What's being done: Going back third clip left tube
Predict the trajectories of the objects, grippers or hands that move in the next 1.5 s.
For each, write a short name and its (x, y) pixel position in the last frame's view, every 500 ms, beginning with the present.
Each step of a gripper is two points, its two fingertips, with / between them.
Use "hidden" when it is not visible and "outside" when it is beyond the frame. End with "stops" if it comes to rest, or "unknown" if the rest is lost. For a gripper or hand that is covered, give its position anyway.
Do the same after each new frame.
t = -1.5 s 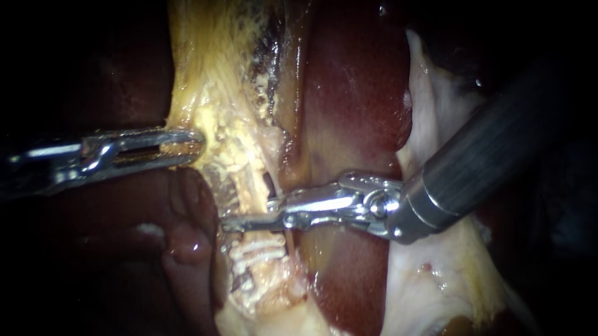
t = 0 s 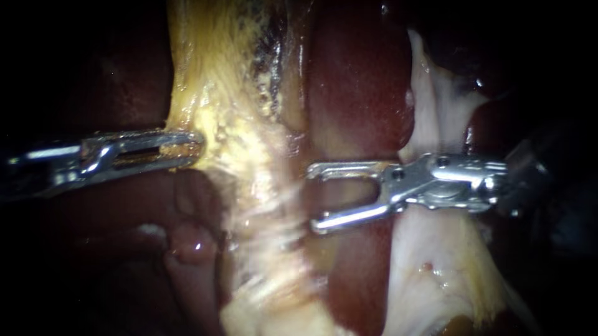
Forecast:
white surgical clip: (261, 203) (253, 213) (261, 212) (273, 207)
yellow gallbladder with duct: (239, 126) (237, 126) (249, 127) (265, 129)
left gripper: (203, 138)/(200, 161) (203, 139)/(200, 162) (225, 136)/(222, 159) (261, 130)/(259, 148)
right gripper: (308, 172)/(314, 227) (350, 150)/(360, 215) (349, 153)/(359, 220) (349, 152)/(358, 219)

